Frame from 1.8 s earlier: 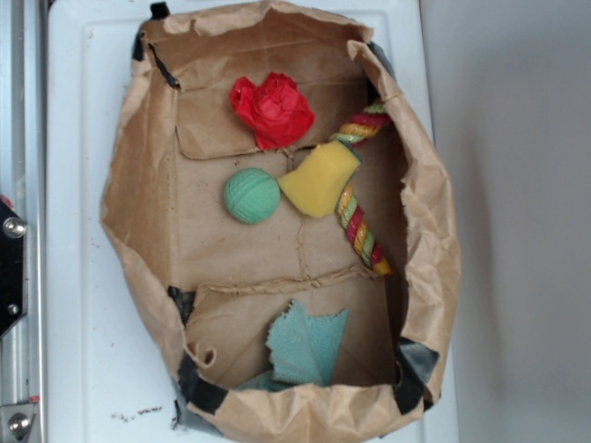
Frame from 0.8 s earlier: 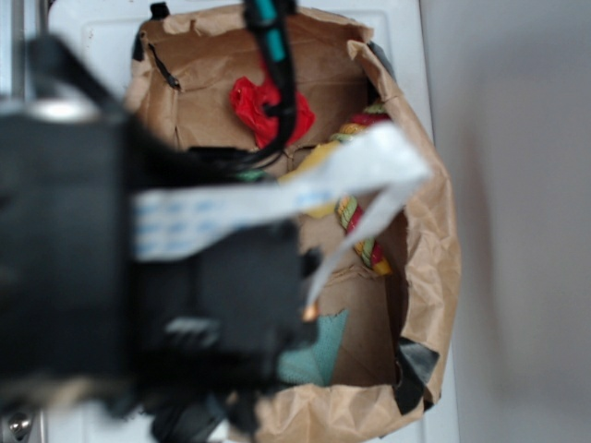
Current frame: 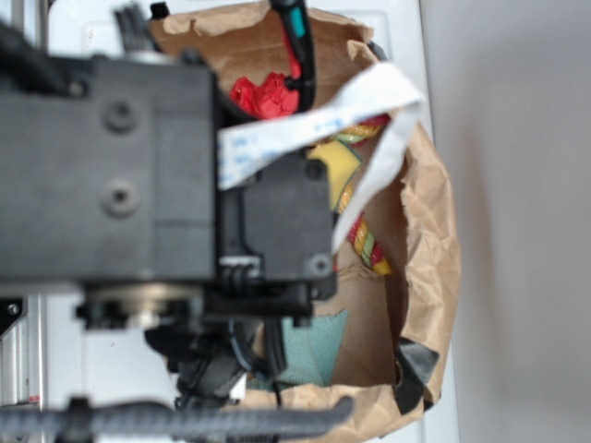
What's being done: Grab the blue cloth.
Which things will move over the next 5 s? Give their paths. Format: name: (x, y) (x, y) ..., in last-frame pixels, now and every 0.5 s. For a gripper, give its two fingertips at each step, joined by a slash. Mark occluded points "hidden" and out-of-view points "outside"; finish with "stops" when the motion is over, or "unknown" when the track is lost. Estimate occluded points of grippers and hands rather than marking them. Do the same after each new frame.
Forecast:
black robot gripper: (238, 355)/(272, 268) (262, 322)/(307, 240) (260, 318)/(326, 250) (273, 271)/(345, 225) (265, 234)/(341, 212) (229, 272)/(312, 260) (214, 303)/(298, 293) (213, 311)/(293, 303) (211, 319)/(288, 313) (206, 324)/(281, 320) (190, 325)/(268, 317)

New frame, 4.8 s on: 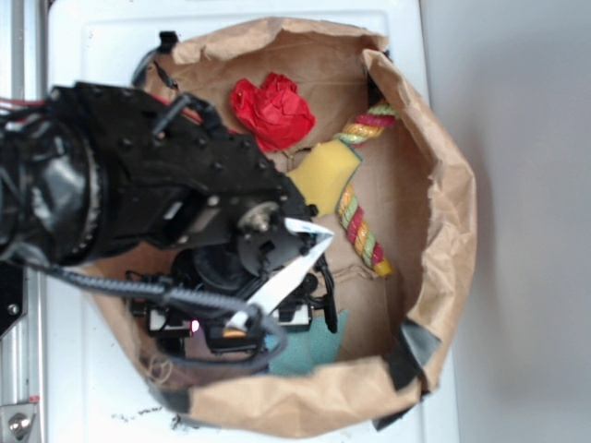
black robot gripper: (196, 323)/(273, 317) (181, 328)/(260, 315) (267, 343)/(351, 328) (302, 343)/(381, 329) (290, 332)/(369, 323) (277, 320)/(357, 320) (265, 308)/(344, 317) (287, 309)/(363, 322) (308, 310)/(381, 326) (315, 313)/(385, 330) (309, 319)/(379, 335)

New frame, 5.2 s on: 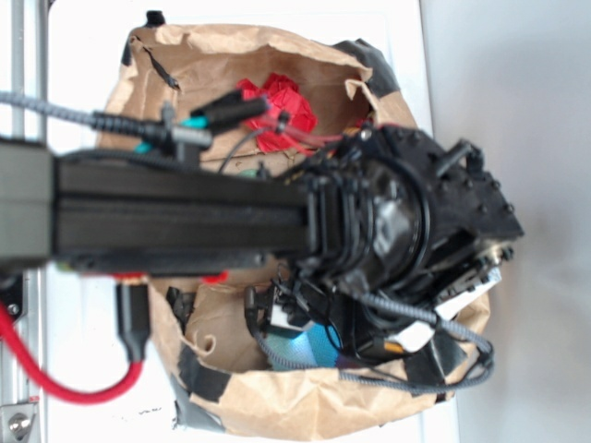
blue cloth: (301, 353) (303, 357) (307, 365) (303, 375) (296, 383) (290, 386) (291, 381) (294, 375) (295, 371) (295, 373) (290, 386)
black robot gripper: (307, 321)/(377, 338) (311, 327)/(374, 343) (321, 342)/(362, 352) (318, 356)/(351, 363) (303, 367)/(353, 369) (301, 370)/(371, 356) (298, 366)/(373, 343) (292, 362)/(368, 333) (284, 355)/(362, 332) (279, 350)/(356, 344) (295, 371)/(356, 367)

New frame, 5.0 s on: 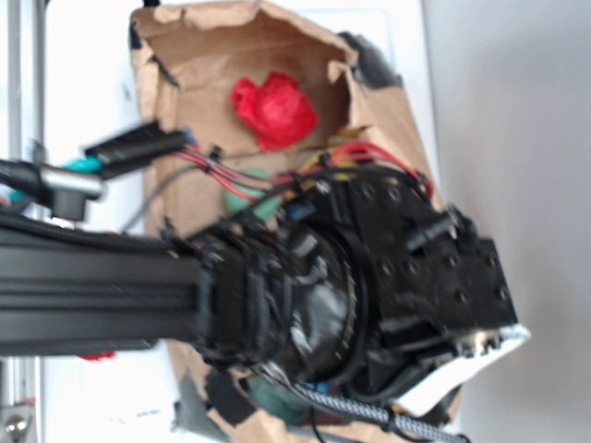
blue cloth: (290, 386) (288, 389) hidden (265, 380) (270, 388) (263, 386) (254, 381) (242, 370) (231, 358) (242, 332) (264, 320)
black robot gripper: (295, 371)/(356, 367) (292, 375)/(347, 370) (268, 378)/(328, 373) (218, 378)/(279, 373) (217, 383)/(282, 378) (223, 381)/(282, 376) (226, 373)/(276, 367) (226, 357)/(262, 350) (226, 340)/(248, 332) (237, 309)/(257, 300) (257, 297)/(277, 287)

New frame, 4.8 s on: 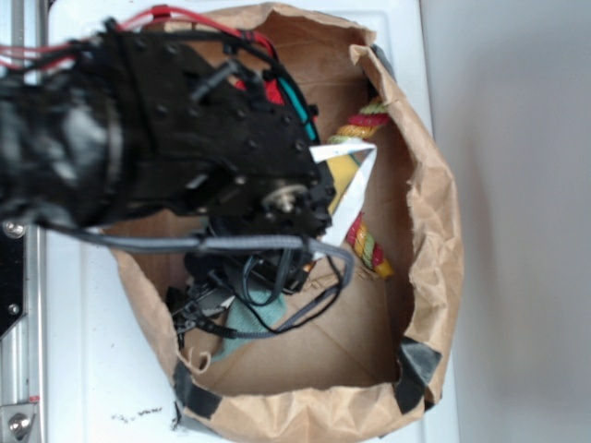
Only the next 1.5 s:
blue cloth: (252, 316) (275, 325) hidden hidden
black robot gripper: (247, 291)/(266, 281) (272, 304)/(293, 292) (294, 308)/(315, 294) (312, 312)/(332, 295)

